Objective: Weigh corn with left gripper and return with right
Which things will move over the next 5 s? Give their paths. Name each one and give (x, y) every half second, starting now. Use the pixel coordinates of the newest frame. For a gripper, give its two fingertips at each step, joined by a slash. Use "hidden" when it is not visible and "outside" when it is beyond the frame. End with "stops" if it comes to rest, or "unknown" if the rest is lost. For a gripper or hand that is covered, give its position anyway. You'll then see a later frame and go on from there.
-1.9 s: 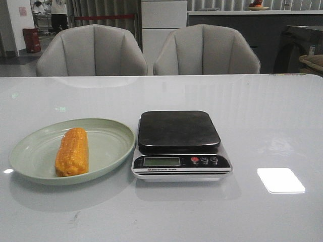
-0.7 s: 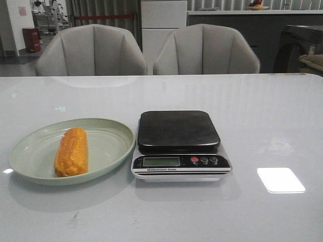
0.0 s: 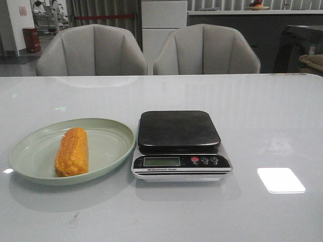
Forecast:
orange corn cob: (72, 153) (72, 153) (72, 153) (72, 153) (75, 154) (105, 142) (153, 120) (167, 124) stops
robot's left gripper: outside outside outside (46, 101)/(82, 96) (66, 152)/(99, 147) (116, 139)/(134, 137) (163, 115)/(181, 112) (167, 127)/(197, 123) (133, 57)/(161, 50) (6, 9)/outside outside

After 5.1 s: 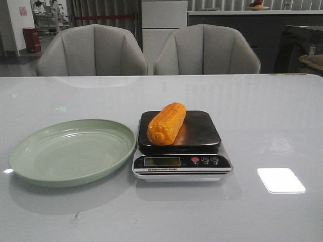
orange corn cob: (166, 124) (166, 124) (166, 124) (166, 124) (166, 124) (166, 124) (166, 124) (165, 124) (91, 116) (77, 134) (63, 152)
robot's right gripper: outside outside outside outside outside (171, 42)/(213, 52) (153, 98)/(191, 103) (153, 133)/(179, 137) (78, 122)/(108, 130) (39, 147)/(78, 156) (95, 79)/(133, 84)

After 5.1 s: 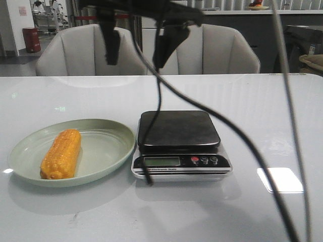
robot's right gripper: (114, 70)/(152, 74) (208, 21)/(249, 25) outside outside stops

